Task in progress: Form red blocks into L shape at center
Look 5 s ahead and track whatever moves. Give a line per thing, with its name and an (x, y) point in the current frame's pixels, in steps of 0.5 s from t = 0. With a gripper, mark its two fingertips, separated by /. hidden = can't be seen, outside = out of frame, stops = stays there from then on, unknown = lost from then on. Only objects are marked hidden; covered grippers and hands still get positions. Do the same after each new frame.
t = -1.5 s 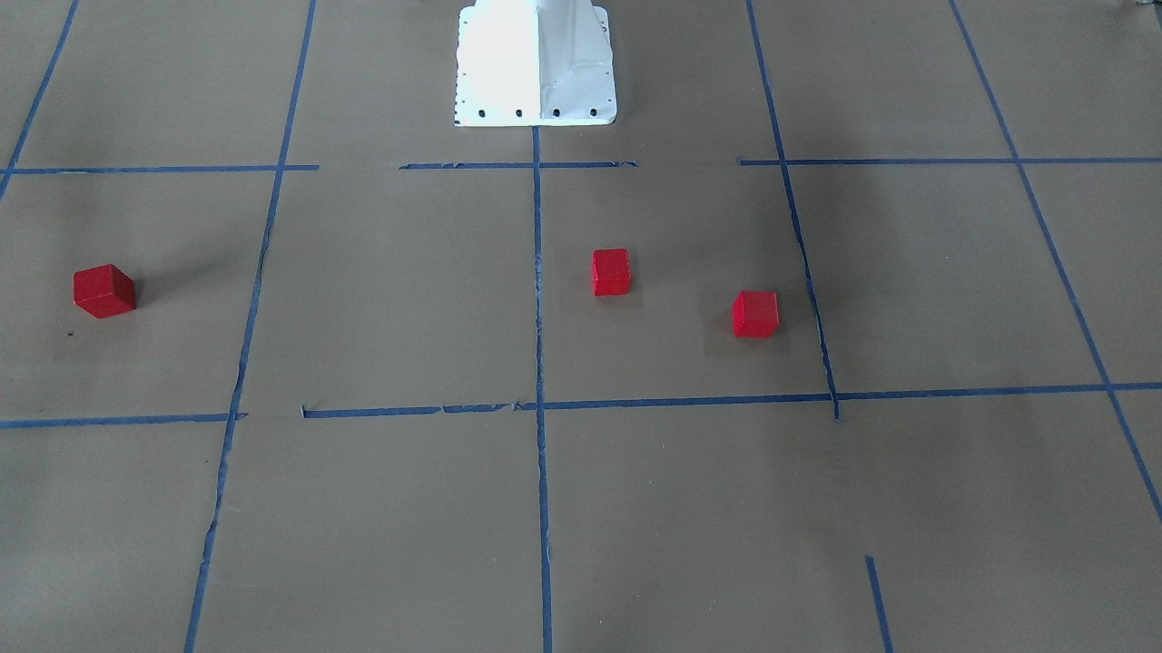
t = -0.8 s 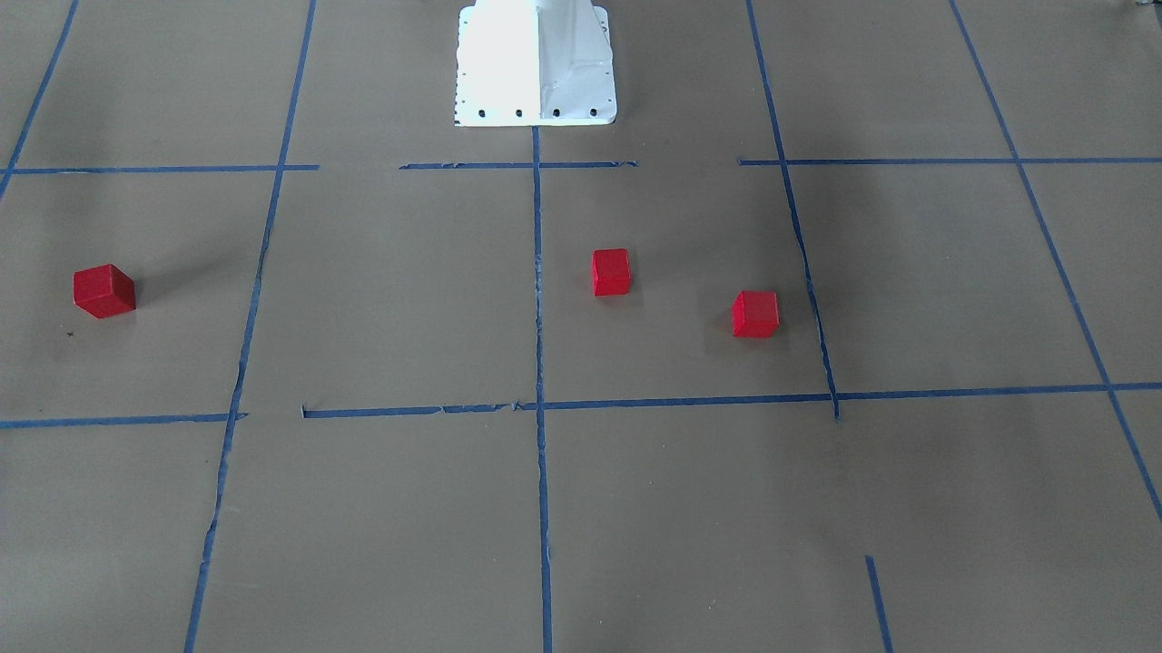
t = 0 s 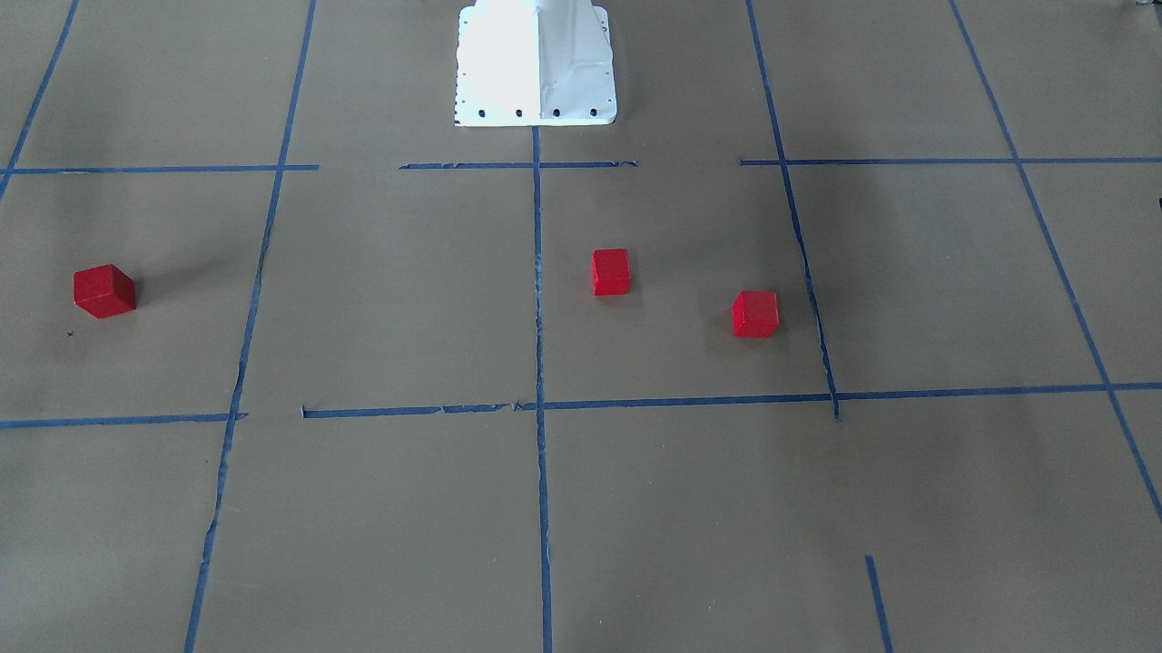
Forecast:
red cube: (105, 290) (105, 290) (105, 290) (105, 290) (105, 290) (105, 290) (118, 291) (136, 293) (213, 288) (390, 272) (477, 258)
robot's left gripper: outside outside/(1146, 208) outside/(1144, 210) outside/(1143, 211) outside/(1132, 214) outside/(1131, 213) outside/(1131, 213) outside/(1129, 212) stops
robot's right gripper: outside outside outside (19, 214)/outside (59, 247)/outside (113, 269)/(41, 283) (130, 284)/(61, 299) (128, 290)/(83, 300) (230, 287)/(190, 299) (405, 266)/(368, 276) (505, 257)/(468, 262)

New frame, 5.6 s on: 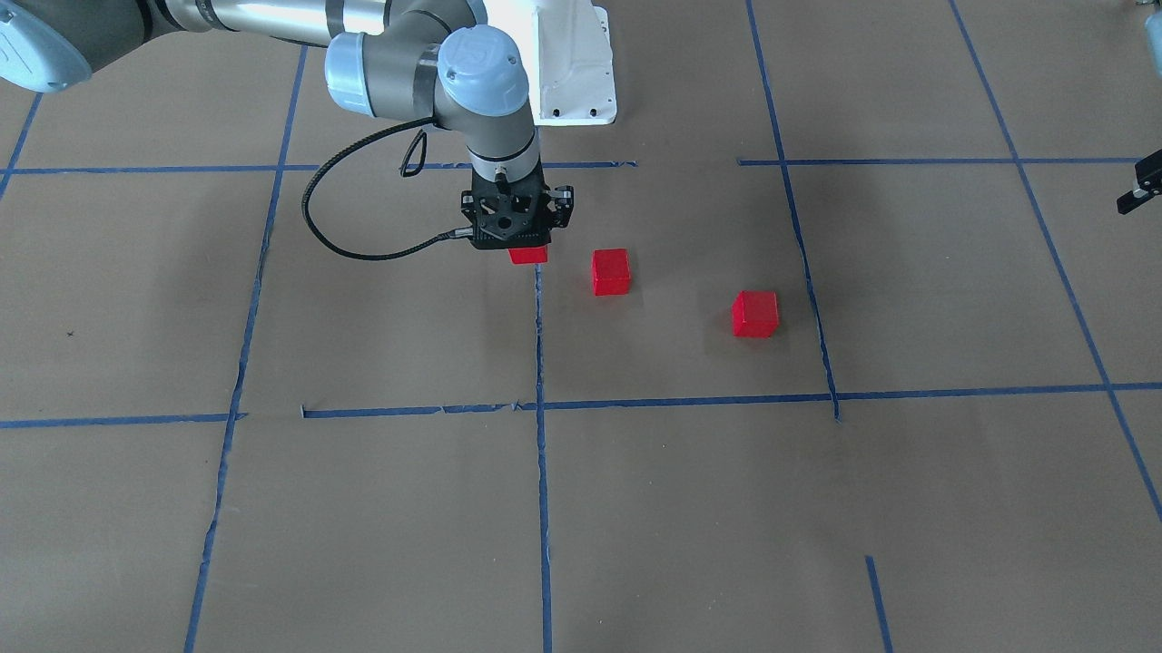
robot's left gripper: outside/(1121, 207) outside/(1121, 207) outside/(1121, 207) outside/(1120, 207) outside/(1120, 207) outside/(1121, 206) outside/(1120, 206) (1142, 230)/(1076, 209) (958, 241)/(894, 226) (747, 234)/(684, 228) (670, 246)/(609, 244)
robot's right gripper: (548, 241)/(511, 243) (555, 240)/(520, 242) (559, 245)/(524, 247) (559, 247)/(524, 249) (557, 247)/(522, 249) (555, 248)/(520, 249) (566, 243)/(507, 244) (552, 201)/(484, 203) (468, 190)/(396, 190) (403, 197)/(332, 193) (367, 193)/(296, 187)

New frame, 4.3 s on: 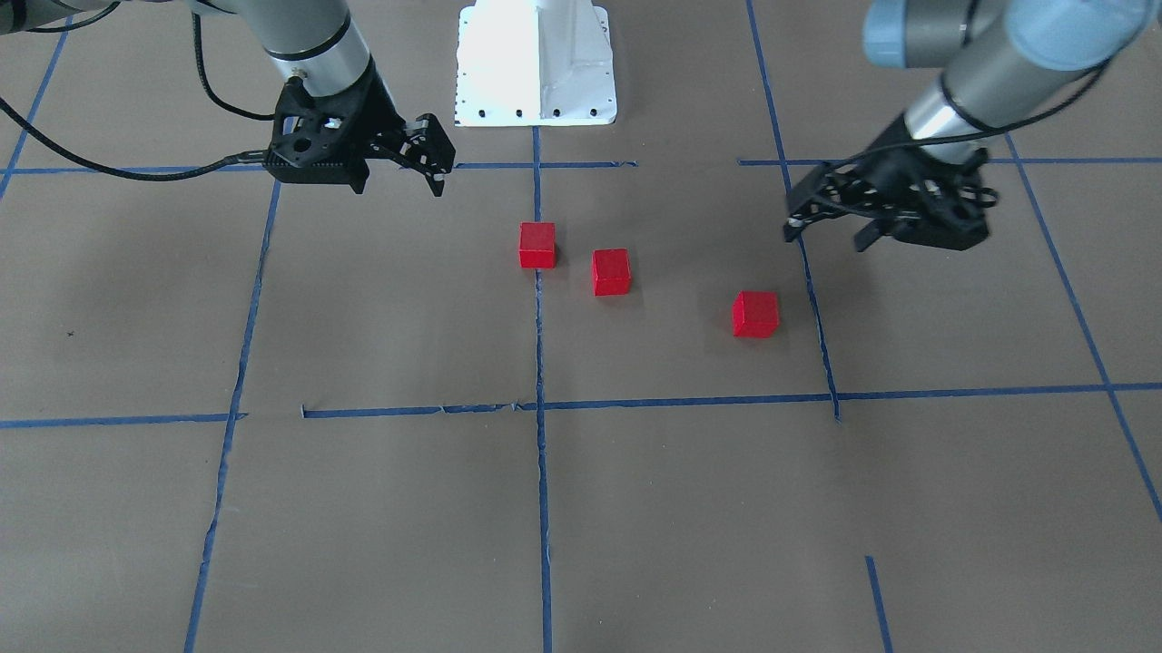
red cube: (612, 272) (612, 272) (612, 272) (612, 272) (614, 273) (607, 276) (585, 282) (562, 288) (549, 280) (543, 276) (541, 274)
robot's left gripper: (813, 242)/(748, 235) (686, 241)/(625, 236) (660, 248)/(600, 251) (649, 258)/(590, 262) (644, 269)/(589, 274) (632, 275)/(598, 279) (608, 284)/(573, 287) (581, 290)/(545, 292) (567, 282)/(531, 283) (559, 279)/(524, 280) (557, 276)/(522, 277)
robot's right gripper: (424, 194)/(352, 191) (377, 197)/(306, 191) (362, 190)/(292, 184) (363, 191)/(292, 185) (368, 190)/(297, 184) (372, 189)/(302, 183) (375, 188)/(304, 183) (367, 187)/(296, 182) (330, 199)/(259, 190) stops

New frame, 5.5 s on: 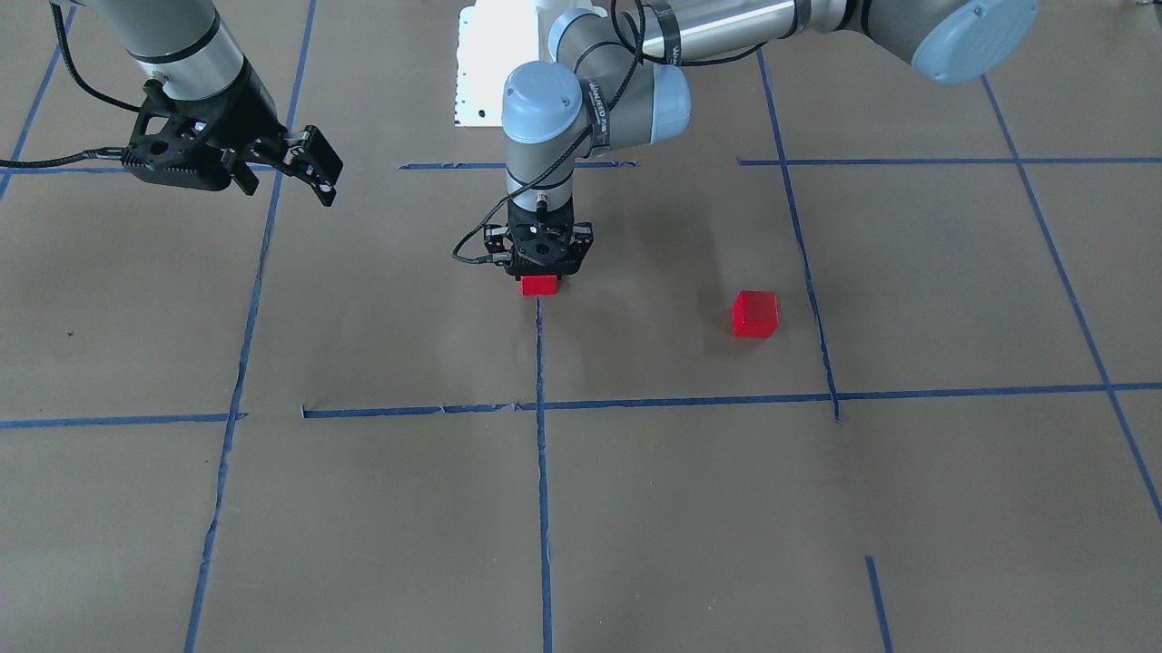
red cube: (755, 314) (755, 314) (755, 314) (755, 314) (755, 314) (755, 314) (755, 314) (753, 314) (738, 310) (701, 300) (664, 288)
robot's left gripper: (556, 276)/(521, 277) (567, 271)/(506, 272) (613, 276)/(549, 276) (732, 301)/(666, 297) (793, 317)/(727, 310) (794, 323)/(731, 316) (791, 319)/(730, 314) (787, 316)/(729, 312) (768, 315)/(729, 312) (722, 310)/(687, 315) (673, 280)/(647, 301)

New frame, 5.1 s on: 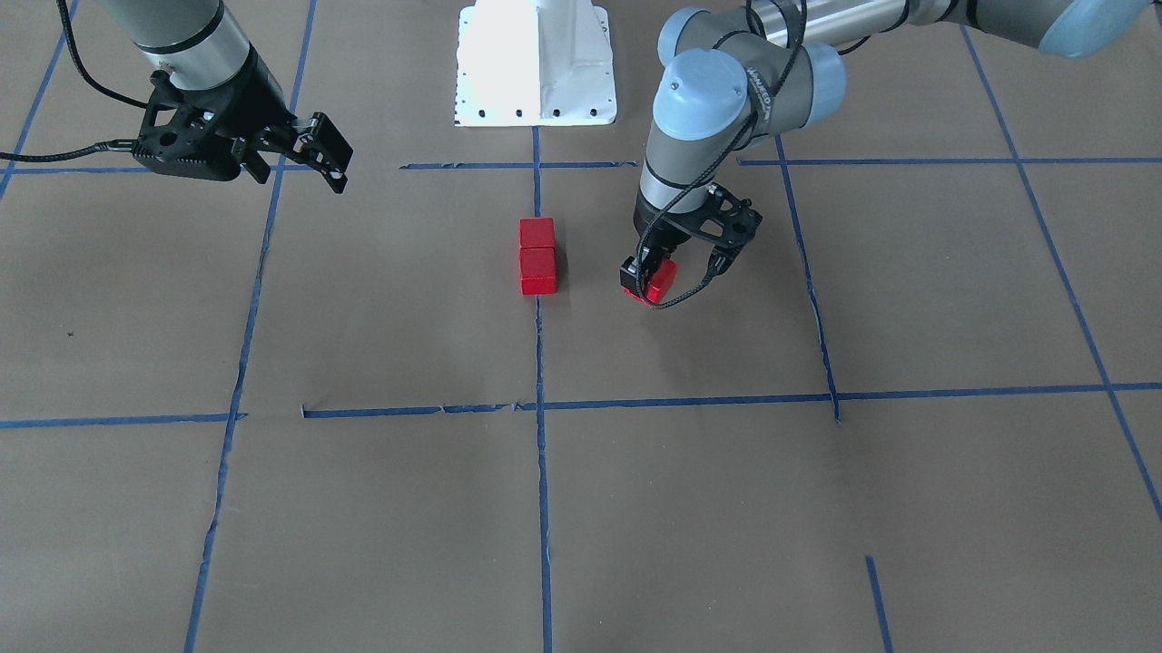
red cube: (650, 278) (624, 260) (603, 255) (589, 257) (584, 260) (580, 263) stops
robot's left gripper: (660, 268)/(639, 293) (621, 241)/(616, 272) (599, 238)/(601, 269) (585, 248)/(588, 278) (581, 250)/(584, 280) (576, 250)/(579, 280) (573, 253)/(576, 283) (571, 255)/(575, 285) (571, 255)/(574, 285) (568, 244)/(573, 288) (564, 237)/(568, 288)

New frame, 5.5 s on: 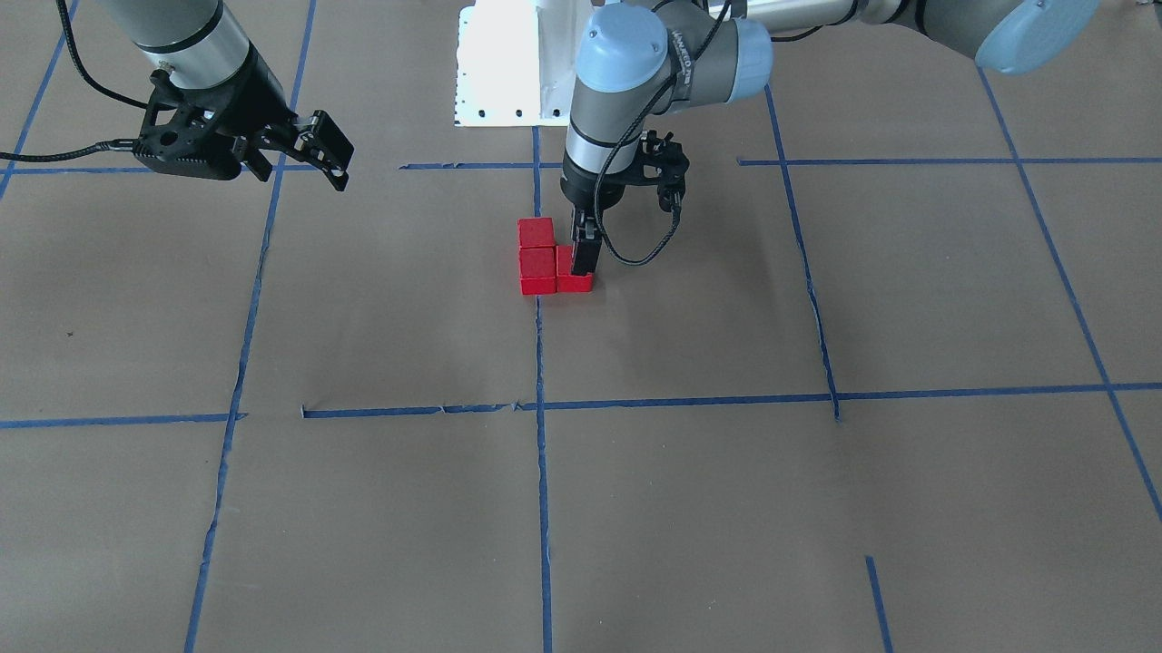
robot's left gripper: (580, 221)/(579, 273) (644, 181)/(627, 232) (768, 178)/(729, 216) (930, 184)/(879, 207) (1141, 204)/(1078, 208) outside outside outside stops
robot's right gripper: (341, 185)/(271, 177) (306, 196)/(235, 186) (225, 214)/(149, 205) (99, 232)/(15, 229) outside outside outside outside outside outside outside

